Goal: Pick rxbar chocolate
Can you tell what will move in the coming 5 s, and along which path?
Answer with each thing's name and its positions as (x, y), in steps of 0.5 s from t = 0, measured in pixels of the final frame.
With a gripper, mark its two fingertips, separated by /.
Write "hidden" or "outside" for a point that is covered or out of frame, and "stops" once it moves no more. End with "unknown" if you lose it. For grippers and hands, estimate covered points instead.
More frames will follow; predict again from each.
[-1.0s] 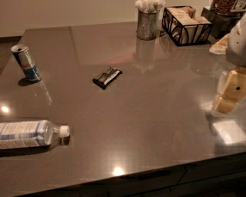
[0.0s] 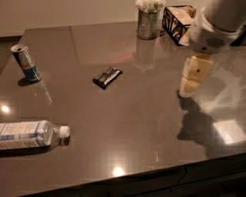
black chocolate rxbar: (107, 78) (107, 78) (107, 78) (107, 78) (107, 78) (107, 78) (107, 78) (107, 77) (106, 75) (106, 71) (106, 66)
robot gripper: (184, 95)/(180, 42) (163, 86)/(156, 43) (147, 82)/(138, 45) (136, 82)/(124, 49) (128, 84)/(113, 53) (122, 87)/(105, 58) (115, 90)/(97, 64) (110, 86)/(97, 66) (105, 80)/(100, 71) (105, 75)/(99, 67) (104, 71)/(99, 62)

